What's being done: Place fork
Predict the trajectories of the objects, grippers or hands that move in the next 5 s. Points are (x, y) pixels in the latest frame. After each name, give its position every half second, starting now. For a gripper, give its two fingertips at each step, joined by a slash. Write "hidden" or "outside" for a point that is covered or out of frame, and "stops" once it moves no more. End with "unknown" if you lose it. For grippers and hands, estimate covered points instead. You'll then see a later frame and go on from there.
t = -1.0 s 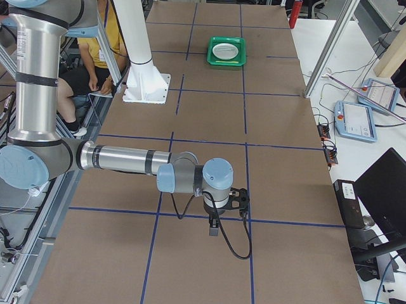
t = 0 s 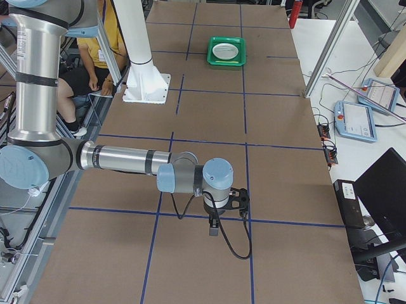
small pale plastic fork: (223, 51) (223, 51) (223, 51) (223, 51) (223, 50) (223, 49) (222, 48) (223, 45) (224, 42) (225, 37) (228, 28)
right gripper: outside outside outside (225, 46)/(225, 43) (222, 52)/(222, 49) (222, 50)/(222, 48) (221, 49)/(221, 47) (222, 46)/(222, 45) (223, 43)/(223, 41) (225, 38)/(225, 37) (228, 29)/(228, 27)

